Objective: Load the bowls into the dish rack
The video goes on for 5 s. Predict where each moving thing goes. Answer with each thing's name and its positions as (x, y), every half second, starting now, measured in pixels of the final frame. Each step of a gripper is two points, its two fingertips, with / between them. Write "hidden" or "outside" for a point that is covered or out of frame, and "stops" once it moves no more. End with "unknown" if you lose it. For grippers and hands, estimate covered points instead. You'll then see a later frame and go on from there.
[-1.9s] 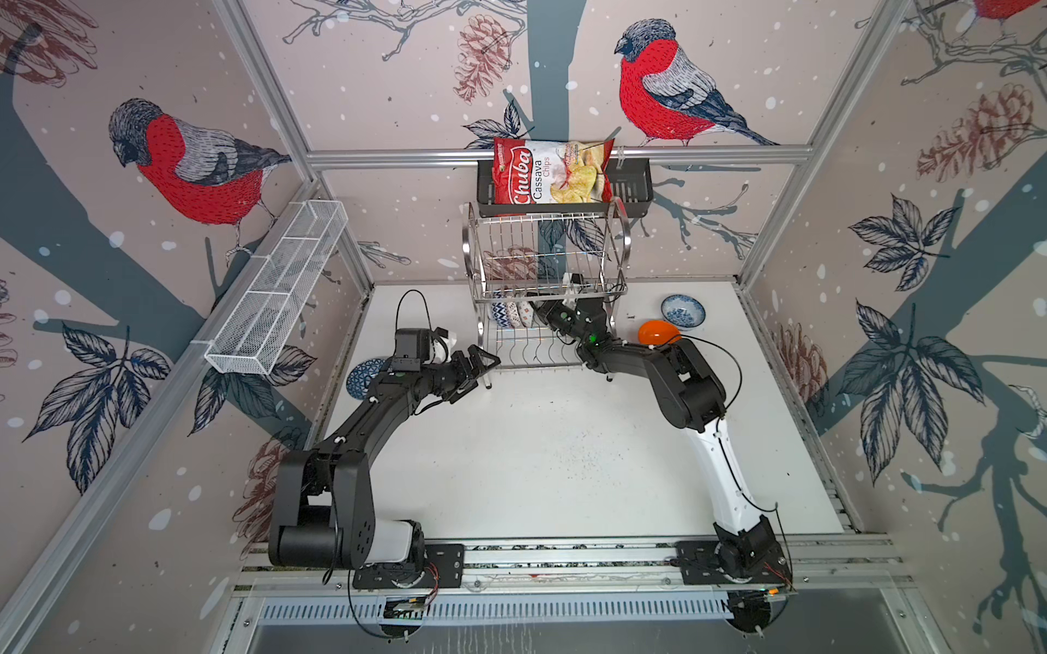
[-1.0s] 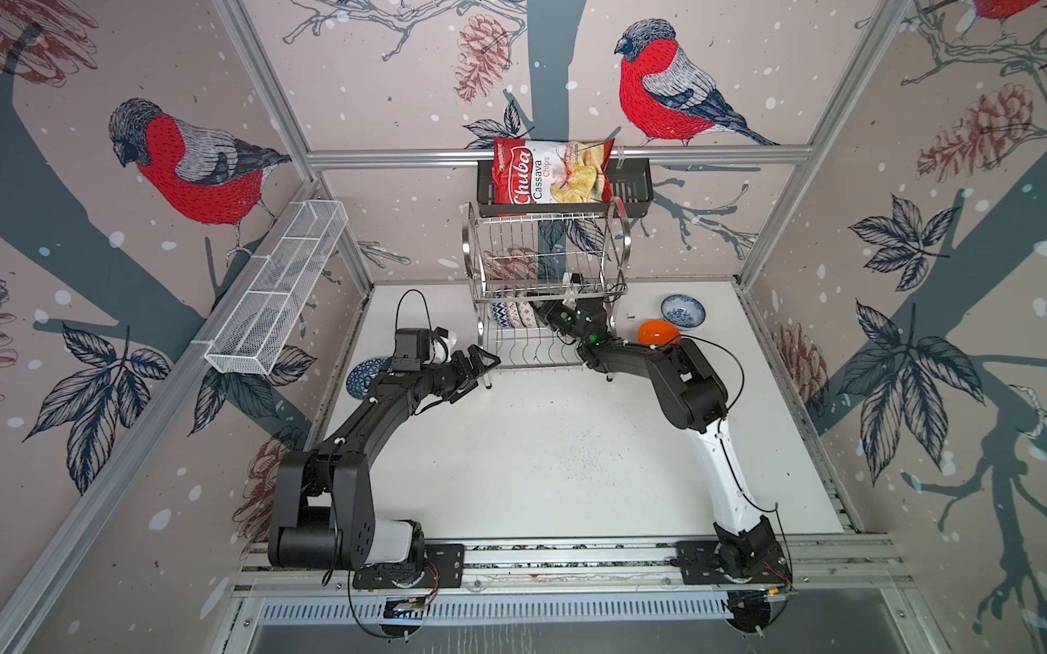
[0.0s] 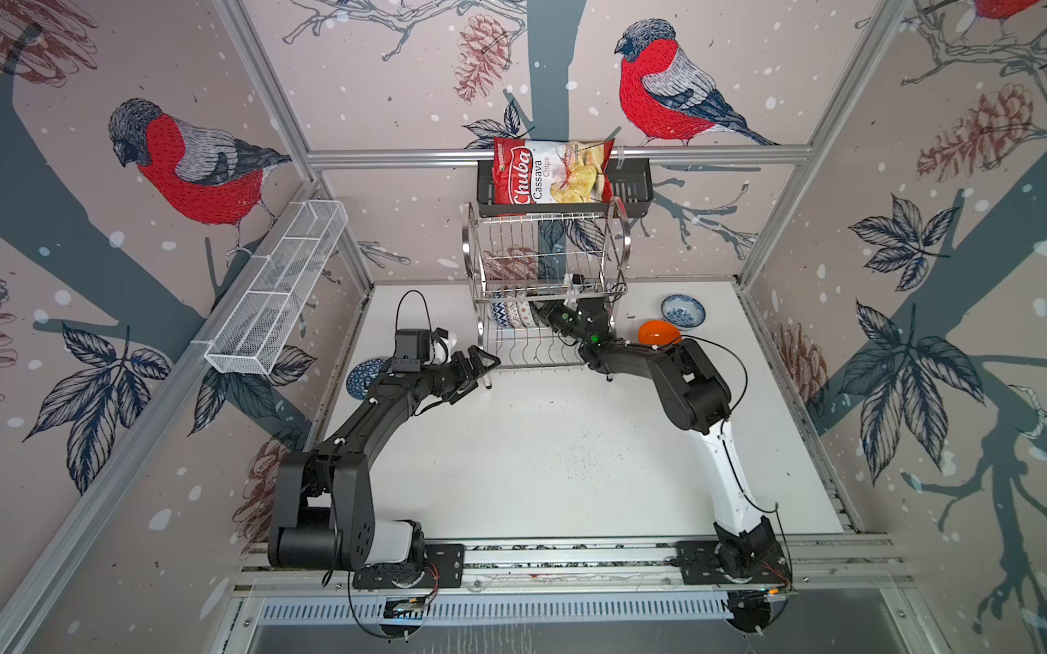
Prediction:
robot's left gripper: (478, 383)/(499, 361) (478, 383)/(499, 362) (478, 383)/(499, 362) (477, 382)/(499, 361) (477, 383)/(499, 362) (477, 386)/(499, 364) (472, 387)/(495, 365) (467, 374)/(491, 352) (453, 376)/(480, 351) (418, 377)/(448, 349) (384, 388)/(420, 366)
robot's right gripper: (526, 296)/(528, 298) (525, 300)/(526, 301) (525, 298)/(527, 301) (525, 300)/(528, 306) (531, 302)/(535, 309) (533, 302)/(540, 315) (536, 309)/(546, 325) (531, 317)/(551, 329) (544, 342)/(570, 346) (568, 361)/(599, 365) (577, 369)/(608, 373)

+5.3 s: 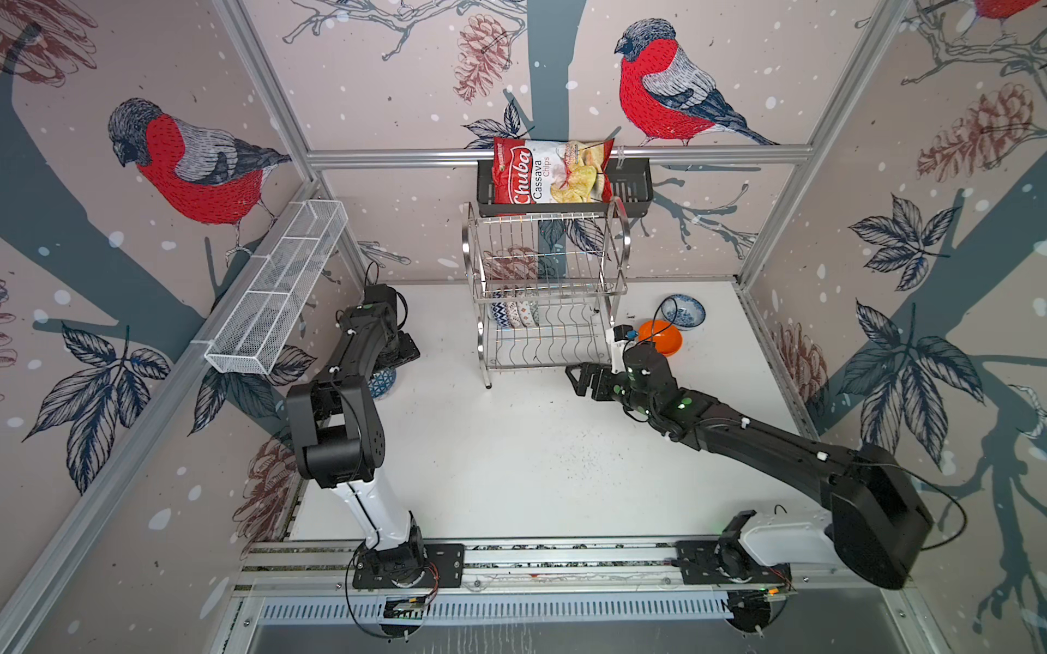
dark blue patterned bowl: (373, 379) (373, 382) (378, 388) (418, 416) (486, 416) (532, 410) (549, 408) stops
robot's left gripper: (373, 375)/(406, 360) (385, 378)/(402, 373) (396, 382)/(399, 381) (440, 410)/(444, 409) (516, 407)/(519, 407) (564, 411)/(567, 411) (573, 415)/(581, 416) (570, 394)/(599, 399) (521, 378)/(562, 376) (468, 372)/(504, 354) (458, 393)/(488, 370)
robot's right gripper: (568, 369)/(600, 371) (559, 371)/(592, 371) (565, 371)/(599, 372) (578, 374)/(612, 378) (592, 376)/(626, 385) (633, 378)/(666, 397) (647, 384)/(678, 406) (645, 383)/(677, 406) (629, 374)/(661, 392) (557, 374)/(595, 375) (522, 391)/(553, 390)

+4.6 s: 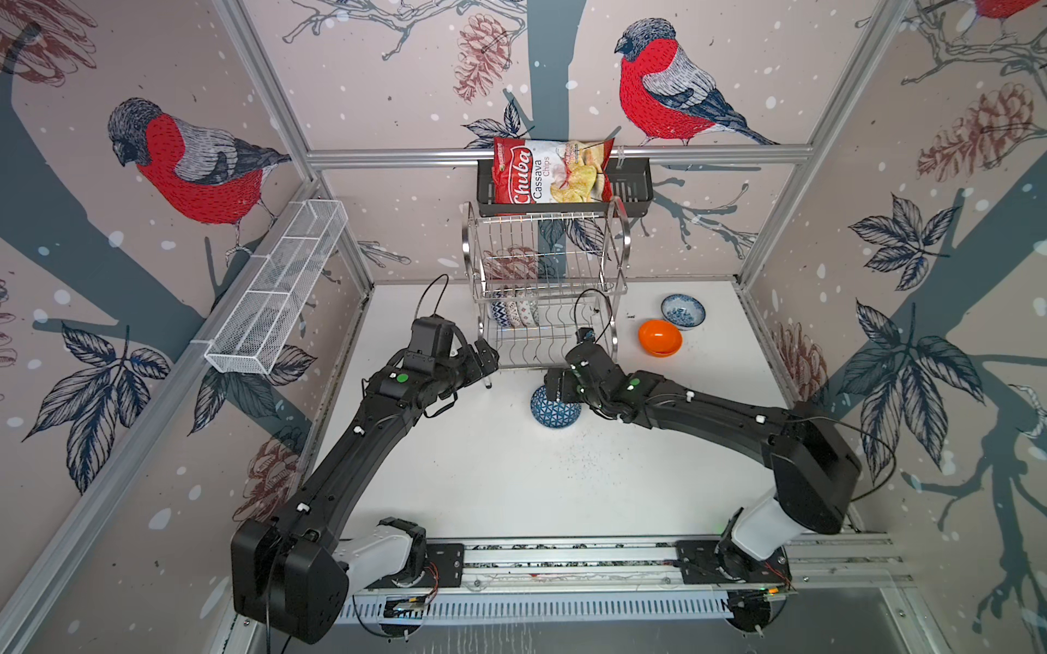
dark blue patterned bowl: (555, 407) (555, 407) (555, 407) (556, 405) (557, 403) (558, 402) (551, 399) (536, 383) (524, 366) (528, 358) (537, 353)
robot's left gripper: (463, 375)/(497, 355) (458, 395)/(487, 371) (462, 403)/(491, 380) (469, 405)/(497, 382) (470, 401)/(496, 376) (469, 385)/(495, 360) (463, 380)/(491, 355) (459, 385)/(486, 359) (465, 385)/(491, 357) (470, 384)/(494, 356) (472, 378)/(497, 350)
robot's right gripper: (546, 379)/(583, 379) (518, 395)/(547, 394) (517, 413)/(537, 412) (526, 409)/(531, 409) (531, 399)/(533, 399) (530, 401)/(531, 400) (521, 402)/(522, 401) (512, 390)/(514, 390) (511, 358)/(512, 358) (521, 336)/(523, 337) (529, 341)/(530, 342)

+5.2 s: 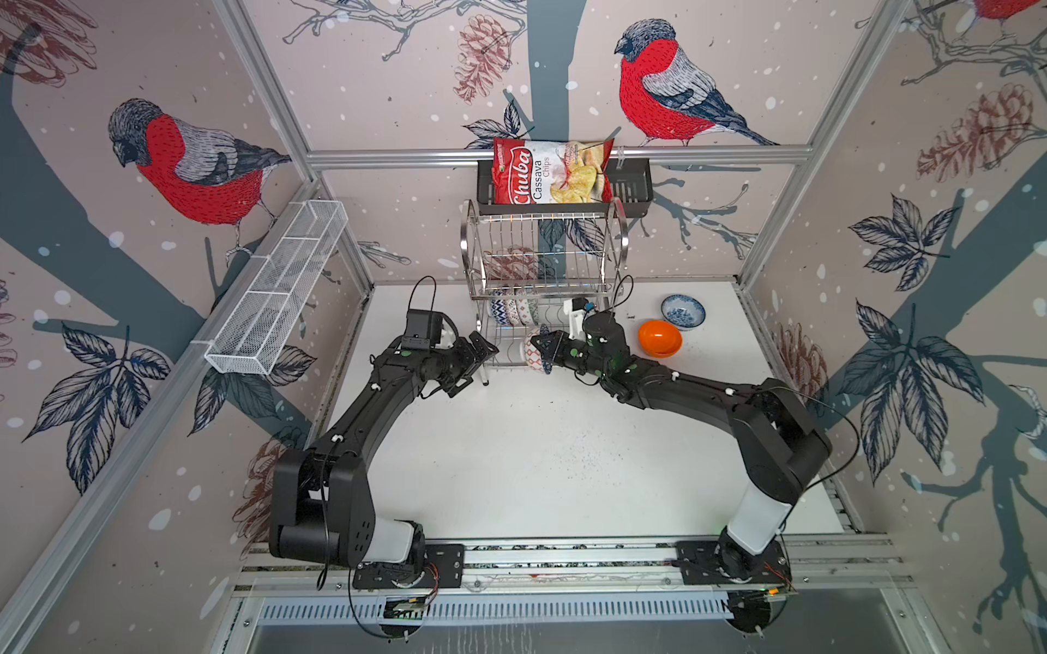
dark blue patterned bowl: (538, 353) (534, 349) (525, 346) (512, 344) (504, 341) stops
robot's right gripper: (532, 340)/(533, 340) (537, 331)/(538, 332) (525, 328)/(525, 329) (512, 327)/(513, 328) (503, 325)/(503, 326) (501, 324)/(501, 325) (510, 327)/(510, 328) (510, 327)/(510, 328) (505, 328)/(505, 329) stops

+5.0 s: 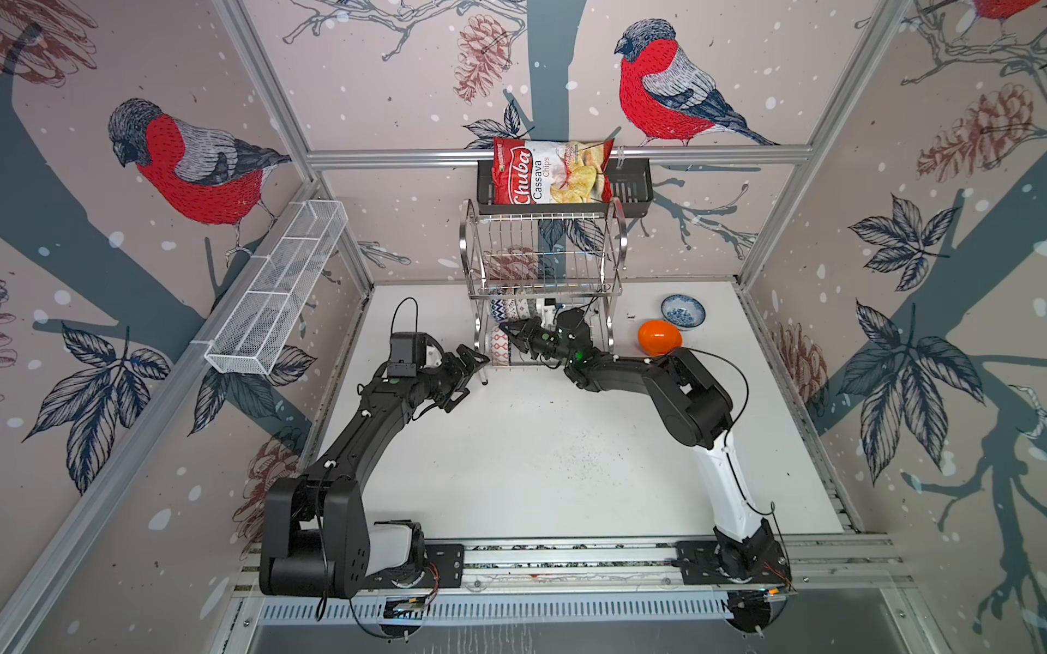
robot's left gripper: (469, 390)/(488, 360) (469, 389)/(488, 359) (469, 389)/(488, 359) (469, 389)/(488, 360) (469, 390)/(488, 360) (469, 388)/(488, 359) (470, 392)/(488, 362) (489, 402)/(508, 372) (510, 401)/(528, 374) (533, 398)/(553, 374) (539, 395)/(560, 373)
robot's right gripper: (501, 326)/(502, 328) (498, 326)/(500, 330) (500, 326)/(503, 332) (499, 326)/(503, 334) (500, 321)/(504, 330) (507, 320)/(511, 332) (514, 326)/(519, 340) (521, 329)/(530, 348) (543, 340)/(561, 354) (626, 351)/(654, 371) (680, 330)/(705, 359)

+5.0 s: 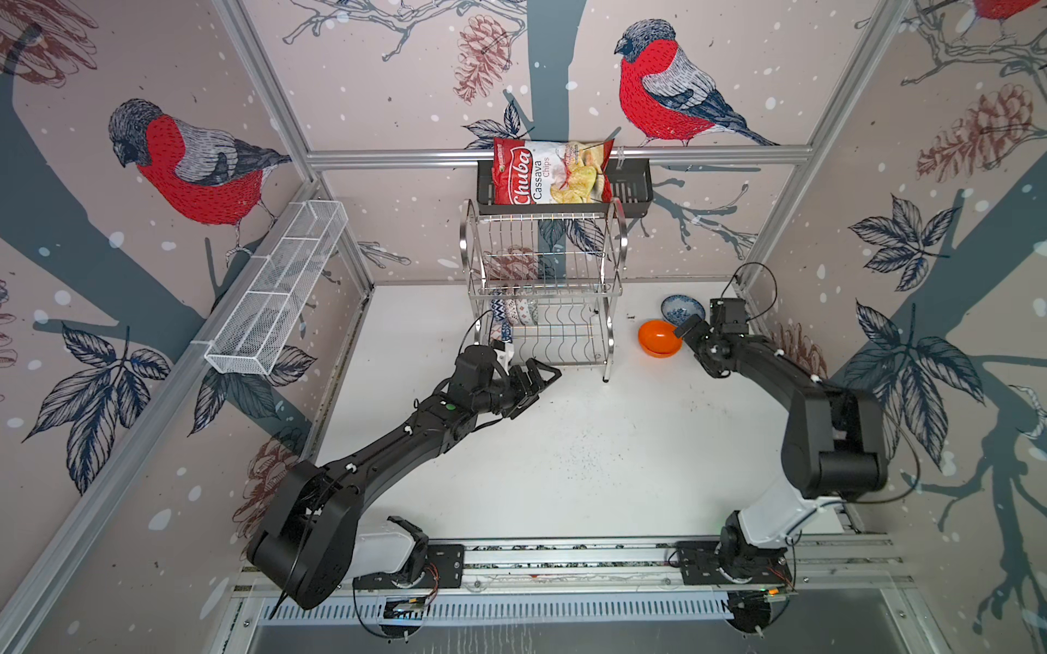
orange bowl: (659, 338) (659, 338) (659, 339) (650, 352) (605, 395) (563, 411) stops
robot's left gripper: (539, 395)/(560, 373) (524, 392)/(547, 370) (521, 390)/(543, 367) (518, 391)/(540, 368) (506, 387)/(526, 362) (496, 393)/(515, 368) (497, 390)/(515, 364) (496, 387)/(513, 360) (479, 399)/(490, 369) (484, 404)/(495, 375) (488, 402)/(499, 372)
robot's right gripper: (680, 330)/(705, 358) (667, 332)/(684, 349) (673, 345)/(676, 349) (668, 358)/(669, 360) (620, 403)/(622, 404) (573, 413)/(575, 413) (568, 405)/(580, 405) (545, 392)/(577, 387) (507, 416)/(537, 406) (520, 423)/(540, 418) (535, 417)/(540, 416)

